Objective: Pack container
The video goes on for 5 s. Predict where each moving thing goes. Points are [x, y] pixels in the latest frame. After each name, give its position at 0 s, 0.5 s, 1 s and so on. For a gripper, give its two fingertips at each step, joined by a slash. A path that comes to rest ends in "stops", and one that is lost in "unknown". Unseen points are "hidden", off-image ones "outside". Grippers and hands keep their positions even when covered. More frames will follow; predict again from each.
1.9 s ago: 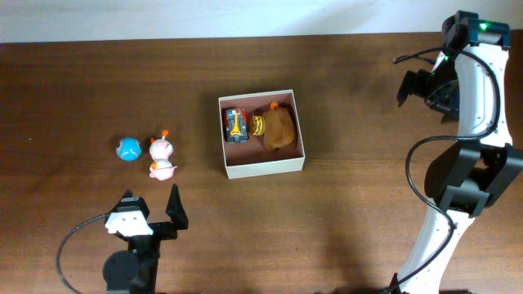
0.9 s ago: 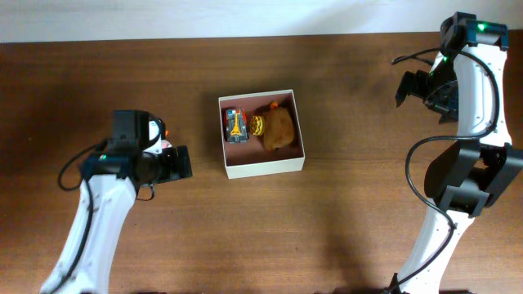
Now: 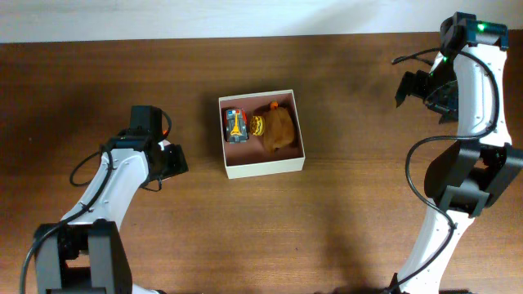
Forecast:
pink and white duck toy: [162, 158] [163, 160] [165, 160] [169, 146] [211, 128] [253, 133] [248, 145] [246, 151] stops
robot's left gripper: [154, 175]/[180, 166] [155, 163]/[180, 155] [169, 167]/[173, 166] [165, 147]/[165, 147] [216, 129]/[216, 129] [246, 135]/[246, 135] [237, 137]/[260, 164] [212, 102]/[247, 120] [118, 143]/[157, 129] [114, 148]/[151, 135] [110, 142]/[147, 132]

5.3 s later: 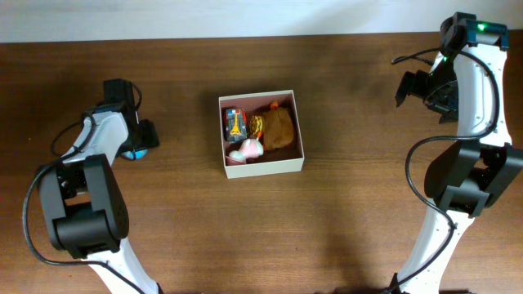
blue ball toy: [135, 148] [147, 147] [199, 138] [252, 130] [260, 144] [278, 152] [276, 155] stops
robot's left gripper: [124, 149]/[151, 142] [137, 150]/[153, 145] [166, 117]/[180, 114] [252, 120]/[263, 129] [266, 134]/[278, 144] [257, 126]/[286, 144] [252, 94]/[289, 111] [120, 95]/[177, 107] [62, 79]/[134, 85] [130, 153]/[181, 162] [148, 177]/[193, 187]

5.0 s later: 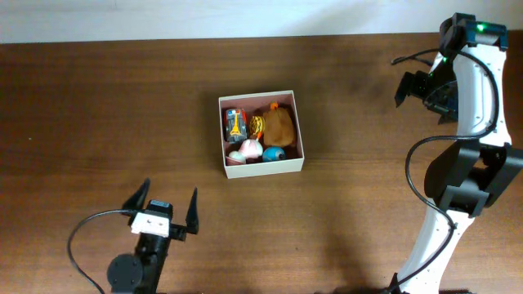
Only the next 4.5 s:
robot's right gripper: [399, 106]/[435, 120] [399, 106]/[435, 120] [399, 106]/[435, 120] [411, 70]/[458, 86] [455, 91]/[513, 108] [397, 143]/[442, 144] [377, 170]/[418, 167] [362, 181]/[399, 178] stops

